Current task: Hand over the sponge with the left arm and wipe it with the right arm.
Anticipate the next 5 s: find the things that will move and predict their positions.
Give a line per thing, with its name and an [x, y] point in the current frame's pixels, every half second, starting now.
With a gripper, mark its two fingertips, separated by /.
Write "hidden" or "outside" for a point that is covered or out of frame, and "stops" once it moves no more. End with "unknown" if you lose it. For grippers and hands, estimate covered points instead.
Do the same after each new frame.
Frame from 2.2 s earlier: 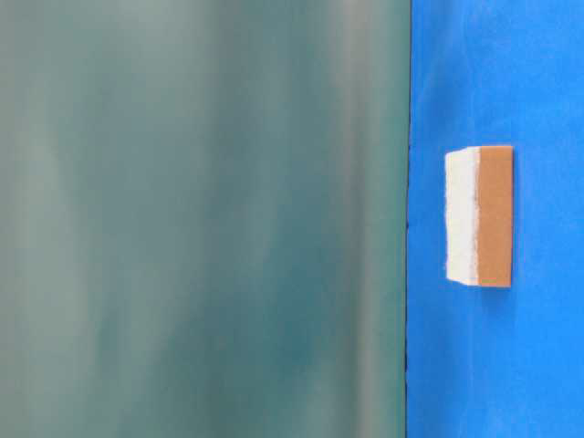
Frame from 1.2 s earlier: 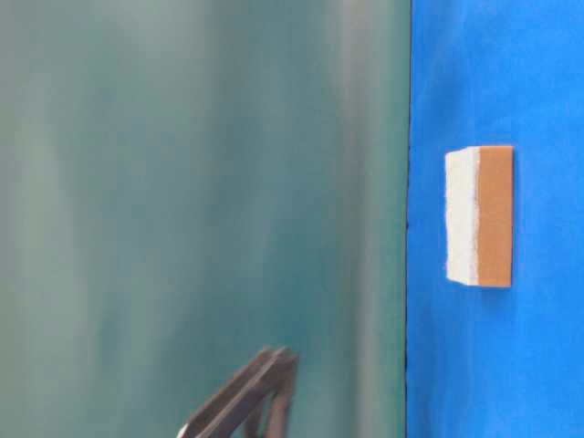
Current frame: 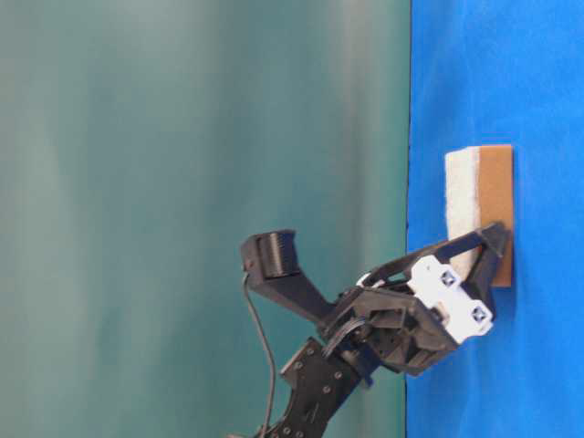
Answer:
orange and white sponge: [480, 216] [462, 228] [372, 214] [354, 207] [361, 205] [361, 205] [361, 205] [362, 206] [367, 208] [365, 207] [361, 185]
left gripper: [506, 227]/[476, 239] [484, 243]/[471, 245] [396, 234]/[391, 237] [380, 231]/[375, 234] [389, 232]/[383, 234] [389, 232]/[383, 234] [388, 231]/[383, 234] [388, 231]/[383, 234] [391, 234]/[385, 236] [384, 232]/[373, 235] [330, 280]/[318, 277]
right gripper: outside outside outside outside outside [235, 40]/[245, 33] [280, 106]/[287, 97] [320, 177]/[323, 169] [367, 190]/[359, 183] [363, 187]/[361, 181] [357, 162]/[357, 157]

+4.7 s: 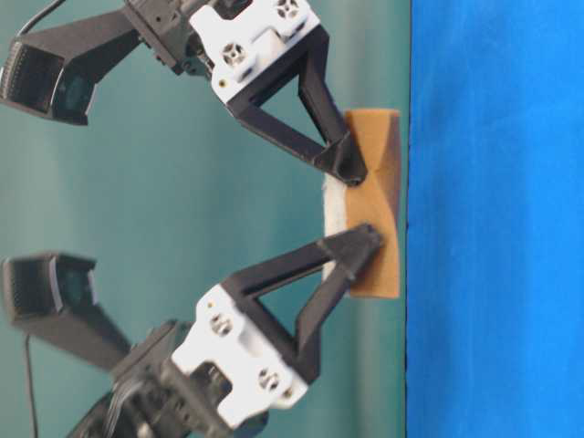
orange and white sponge: [363, 203] [360, 172] [457, 189] [548, 188] [512, 181] [529, 198] [581, 210] [503, 190] [554, 209] [579, 214] [562, 208]
left gripper: [378, 231]/[365, 235] [296, 316]/[284, 308] [278, 335]/[266, 326] [275, 339]/[262, 330] stops
right gripper: [358, 183]/[359, 177] [357, 147]/[356, 143] [452, 166]/[448, 162] [551, 167]/[544, 163] [512, 164]/[507, 160] [533, 177]/[526, 174] [582, 176]/[582, 172] [502, 173]/[497, 169] [568, 184]/[560, 179] [582, 181]/[582, 176] [564, 182]/[561, 177]

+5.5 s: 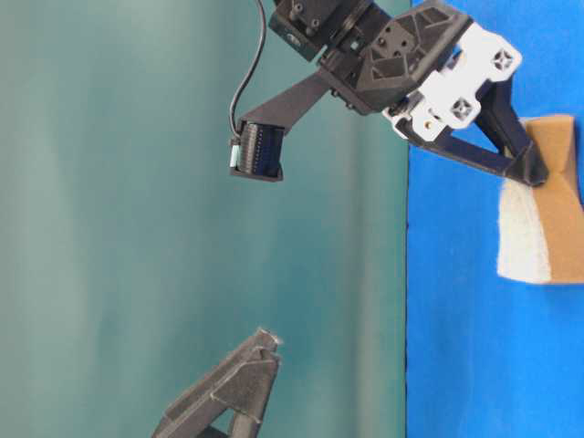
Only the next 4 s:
right gripper: [542, 183]/[536, 177] [575, 168]/[533, 168] [414, 157]/[403, 153] [344, 145]/[335, 142] [240, 62]/[234, 58] outside outside outside outside

